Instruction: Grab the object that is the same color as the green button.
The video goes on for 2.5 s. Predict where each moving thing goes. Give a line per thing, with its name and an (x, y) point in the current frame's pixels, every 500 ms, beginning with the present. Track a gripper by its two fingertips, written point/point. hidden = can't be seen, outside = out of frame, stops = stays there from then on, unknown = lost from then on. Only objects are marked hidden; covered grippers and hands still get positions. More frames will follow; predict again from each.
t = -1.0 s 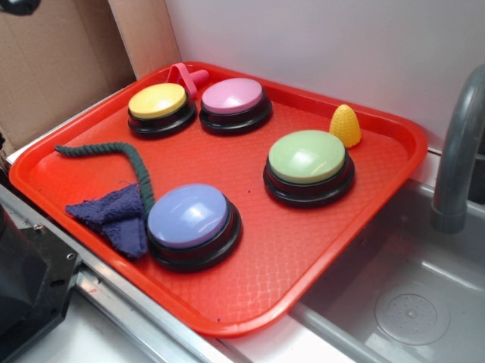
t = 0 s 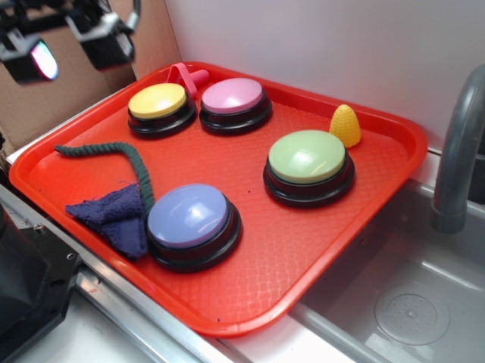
robot's right gripper: (49, 66)/(109, 52) (96, 130)/(153, 112) (112, 158)/(163, 140) (121, 163)/(170, 145) (133, 157)/(160, 147) (139, 155)/(155, 150)

